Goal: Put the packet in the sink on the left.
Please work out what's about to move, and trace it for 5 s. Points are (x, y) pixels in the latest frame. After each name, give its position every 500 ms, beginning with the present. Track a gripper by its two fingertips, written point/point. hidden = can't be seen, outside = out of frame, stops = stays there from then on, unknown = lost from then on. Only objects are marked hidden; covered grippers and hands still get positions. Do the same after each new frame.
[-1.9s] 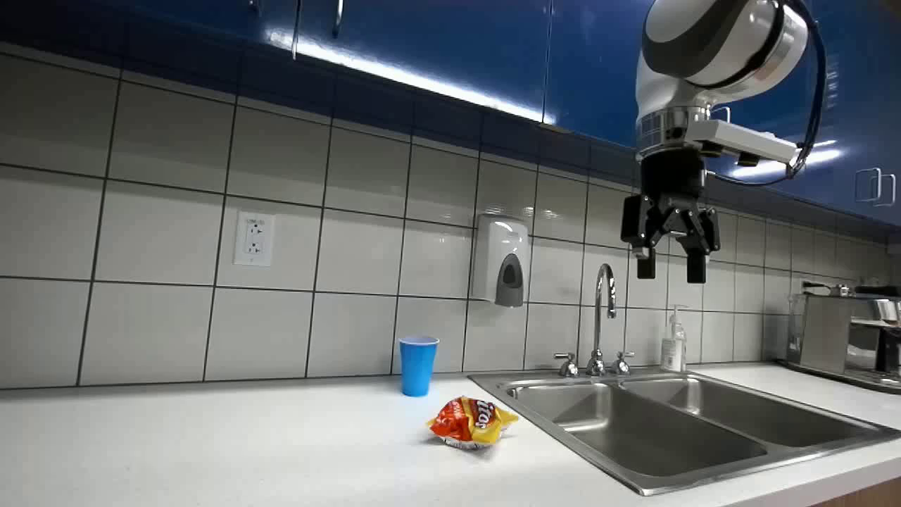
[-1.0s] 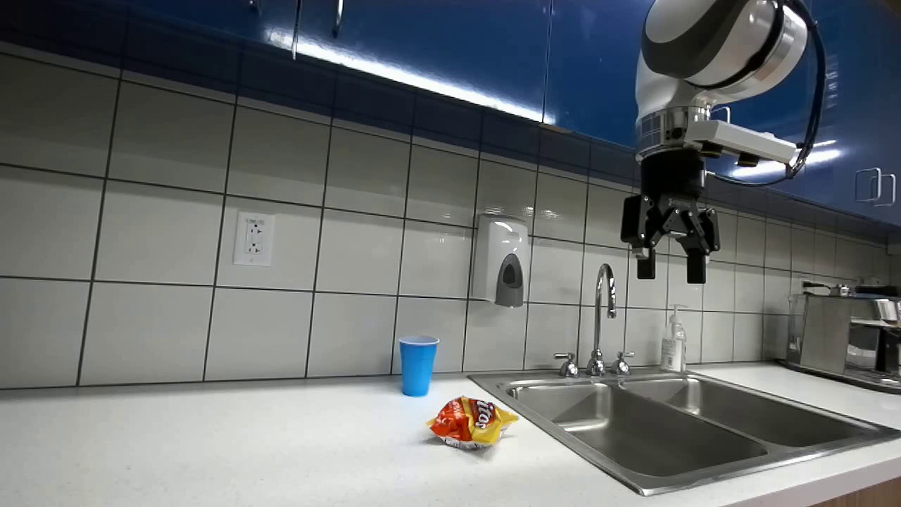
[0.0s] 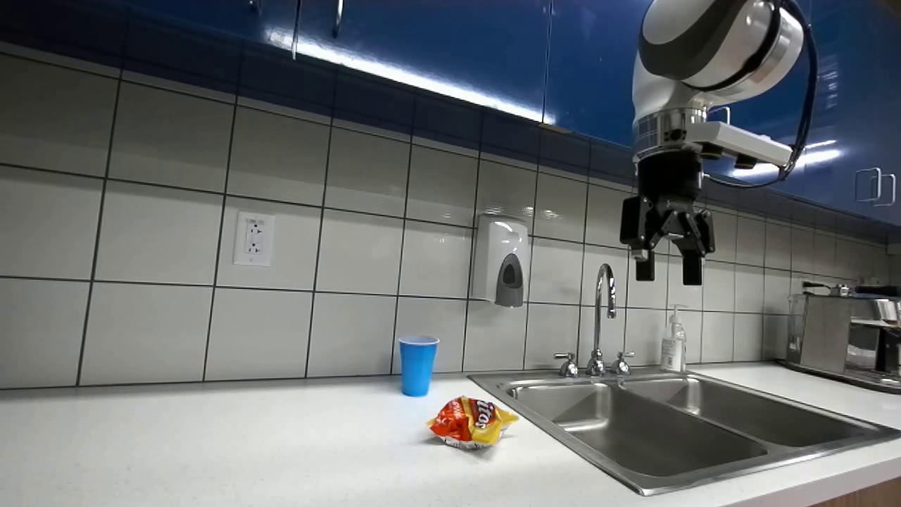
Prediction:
gripper: (689, 285)/(649, 281) (666, 288)/(638, 286) (631, 315)/(611, 317) (589, 335)/(571, 340) (556, 352)/(537, 360) (532, 370)/(513, 380) (520, 383)/(502, 395) (516, 394)/(498, 407) (511, 401)/(492, 415) (498, 406)/(479, 418) (488, 415)/(480, 420)

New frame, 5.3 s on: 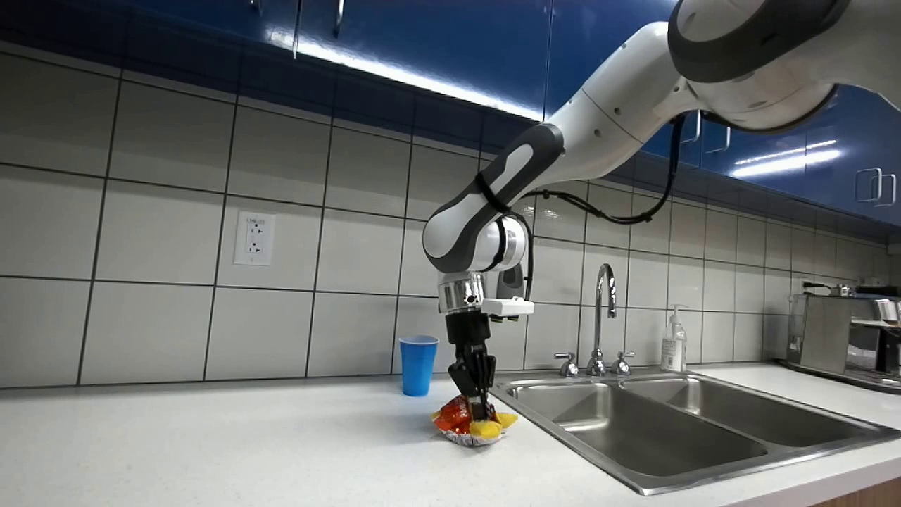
red and yellow chip packet: (473, 421) (472, 404) (472, 386) (481, 371) (510, 359) (543, 364) (572, 371) (588, 383) (596, 400) (599, 417) (600, 435)
gripper: (483, 417)/(482, 418) (482, 417)/(482, 417) (476, 399)/(476, 399) (485, 364)/(484, 364) (516, 356)/(516, 356) (550, 358)/(550, 358) (579, 370)/(579, 370) (595, 380)/(594, 380) (602, 399)/(602, 399) (606, 417)/(606, 417) (607, 433)/(607, 433)

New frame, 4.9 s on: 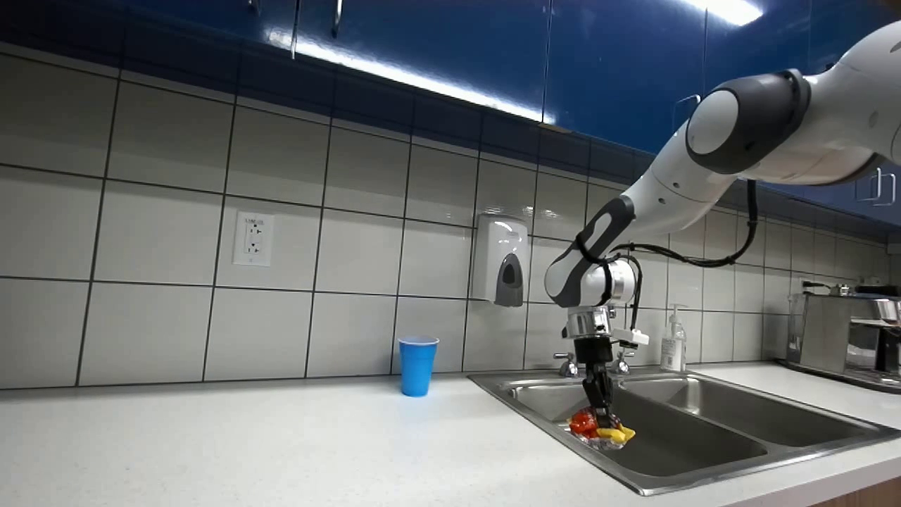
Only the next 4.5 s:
red and yellow chip packet: (600, 430) (603, 449) (607, 461) (608, 472) stops
gripper: (607, 427)/(606, 427) (609, 447)/(609, 447) (613, 458)/(613, 458) (615, 473)/(615, 473) (617, 473)/(614, 475) (609, 446)/(603, 453) (602, 414)/(595, 420) (606, 389)/(600, 392) (628, 373)/(624, 374) (664, 372)/(662, 373)

